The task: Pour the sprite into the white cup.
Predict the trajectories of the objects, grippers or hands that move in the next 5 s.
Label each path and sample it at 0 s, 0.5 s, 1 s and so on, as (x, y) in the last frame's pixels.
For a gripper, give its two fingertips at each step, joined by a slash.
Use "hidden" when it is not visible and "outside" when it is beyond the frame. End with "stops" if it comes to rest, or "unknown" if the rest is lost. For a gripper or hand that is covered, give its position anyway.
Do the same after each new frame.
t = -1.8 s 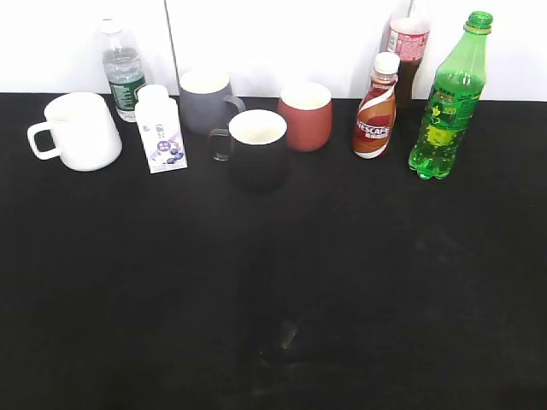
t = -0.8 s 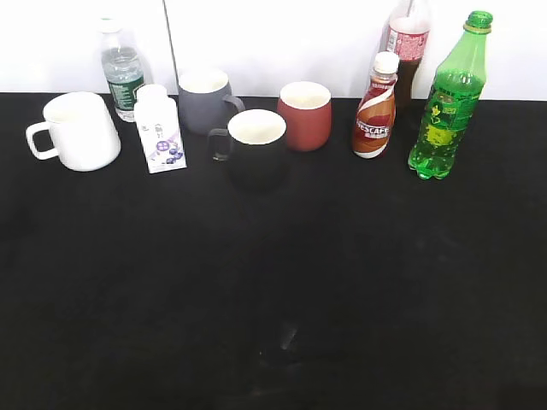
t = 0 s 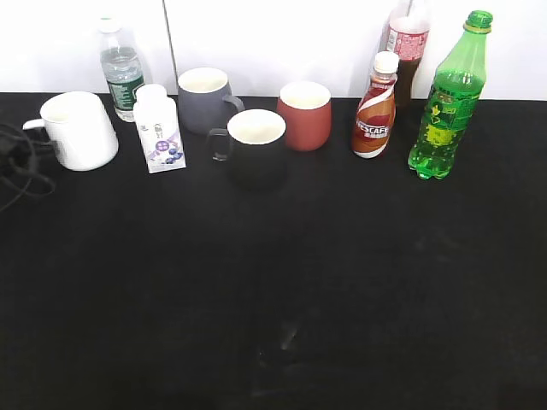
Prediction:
white mug: (76, 131) (84, 128) (107, 165) (139, 199) (156, 213) (156, 213) (158, 216) (162, 226) (166, 235) (168, 241) (168, 241)
green sprite bottle: (450, 101) (450, 101) (450, 101) (450, 101) (450, 101) (447, 98) (423, 98) (366, 103) (310, 108) (273, 107) (271, 103)
robot's left gripper: (7, 138)/(41, 134) (49, 123)/(53, 123) (25, 115)/(29, 116) (131, 171)/(134, 172) (131, 174)/(134, 175) (131, 174)/(134, 175) (131, 174)/(134, 175) (134, 176)/(137, 177) (154, 192)/(157, 194) stops
robot's right gripper: outside outside outside outside (444, 142)/(492, 142) (414, 126)/(454, 128) (431, 118)/(460, 116) (276, 122)/(296, 94) (305, 119)/(307, 86) (307, 82)/(307, 49) (308, 79)/(308, 47)

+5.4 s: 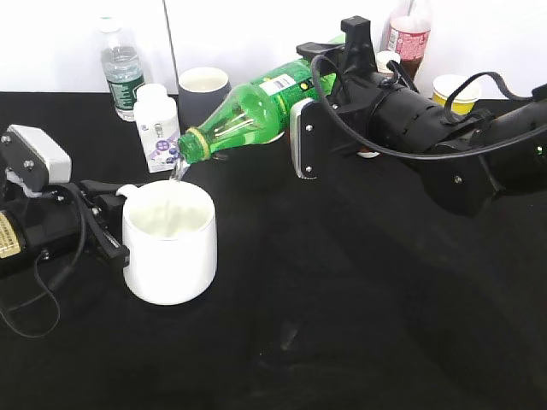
white mug: (168, 241) (146, 188) (119, 156) (93, 129) (87, 125) stops
green sprite bottle: (269, 102) (303, 37) (312, 25) (316, 27) (386, 41) (472, 57) (448, 90) (437, 99) stops
robot's left gripper: (152, 192)/(155, 195) (140, 162)/(143, 163) (2, 109)/(5, 109) (49, 112)/(52, 112) (34, 127)/(58, 127) (39, 122)/(67, 126) (64, 125)/(91, 132) (77, 176)/(106, 183) outside outside outside
robot's right gripper: (308, 77)/(308, 44) (294, 73)/(319, 50) (292, 69)/(320, 54) (293, 68)/(321, 53) (293, 68)/(321, 53) (429, 88)/(460, 87) (411, 126)/(436, 126) (430, 171)/(475, 171) outside outside outside

